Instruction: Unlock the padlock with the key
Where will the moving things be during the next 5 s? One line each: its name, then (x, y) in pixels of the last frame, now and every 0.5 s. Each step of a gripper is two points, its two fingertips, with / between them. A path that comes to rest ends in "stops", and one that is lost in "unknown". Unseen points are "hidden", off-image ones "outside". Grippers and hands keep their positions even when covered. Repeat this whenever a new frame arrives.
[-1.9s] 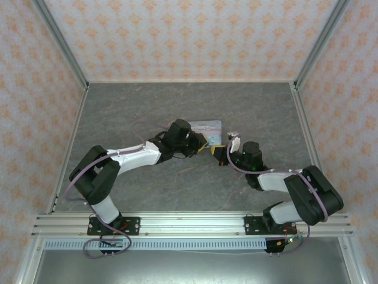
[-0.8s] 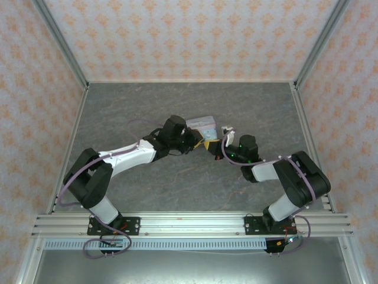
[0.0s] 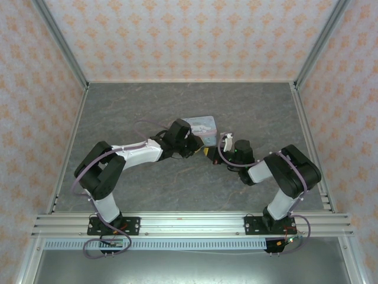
robot's left gripper: (201, 147)/(203, 145) (191, 151)/(200, 145) (183, 157)/(189, 151) (188, 156)/(192, 151) (191, 154)/(195, 150) (193, 151)/(194, 150) (192, 152)/(193, 151) (191, 152)/(191, 151) (192, 150)/(192, 150) stops
robot's right gripper: (205, 149)/(205, 149) (202, 154)/(202, 154) (200, 155)/(200, 155) (199, 155)/(199, 155) (198, 155)/(198, 155) (198, 154)/(198, 155) (201, 151)/(207, 153) (205, 160)/(211, 154) (202, 167)/(207, 159) (198, 161)/(203, 153) (198, 156)/(201, 151)

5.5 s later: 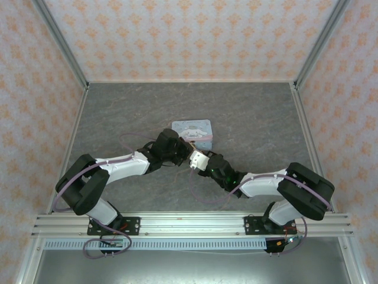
light blue cartoon tin box: (192, 135) (192, 135) (191, 137) (190, 138) (190, 138) (190, 138) (190, 138) (186, 138) stops
robot's left gripper: (193, 150)/(193, 149) (193, 149)/(193, 149) (188, 151)/(191, 148) (169, 151)/(177, 141) (163, 154)/(173, 142) (165, 147)/(176, 136) (167, 146)/(177, 136) (165, 151)/(174, 142) stops
robot's right gripper: (199, 153)/(199, 153) (199, 153)/(199, 153) (197, 155)/(197, 155) (197, 158)/(197, 158) (197, 158)/(197, 158) (199, 160)/(201, 161) (197, 154)/(203, 156) (198, 139)/(204, 141) (201, 146)/(206, 148) (195, 152)/(199, 154) (193, 152)/(196, 153)

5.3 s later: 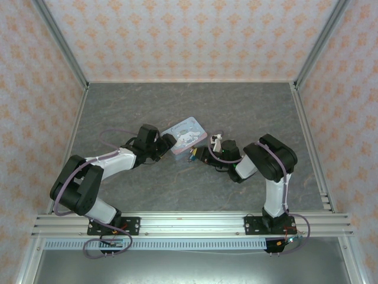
small teal padlock: (192, 157) (192, 157) (194, 155) (197, 152) (202, 163) (208, 175) (210, 182) (206, 182) stops
small silver key: (190, 161) (190, 161) (191, 159) (194, 157) (201, 168) (208, 180) (210, 187) (206, 188) stops
robot's left gripper: (165, 152)/(175, 142) (166, 152)/(175, 143) (166, 152)/(175, 143) (164, 154)/(174, 144) (152, 149)/(166, 138) (133, 149)/(151, 139) (129, 150)/(148, 141) (127, 152)/(146, 144) (116, 150)/(137, 141) (103, 140)/(127, 134) (104, 142)/(127, 137)
robot's right gripper: (193, 152)/(195, 153) (194, 152)/(194, 152) (195, 151)/(196, 151) (200, 148)/(200, 148) (206, 151)/(206, 151) (215, 170)/(215, 170) (208, 177)/(208, 177) (204, 175)/(210, 175) (219, 149)/(233, 150) (247, 139)/(269, 142) (257, 134)/(277, 139)

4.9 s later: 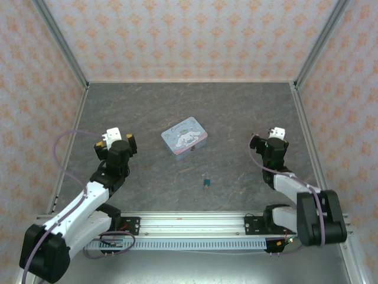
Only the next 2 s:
robot's left gripper: (103, 142)/(126, 136) (107, 136)/(129, 133) (114, 136)/(135, 135) (113, 131)/(134, 130) (113, 131)/(134, 130)
robot's right gripper: (257, 135)/(278, 139) (251, 133)/(271, 136) (253, 129)/(272, 132) stops

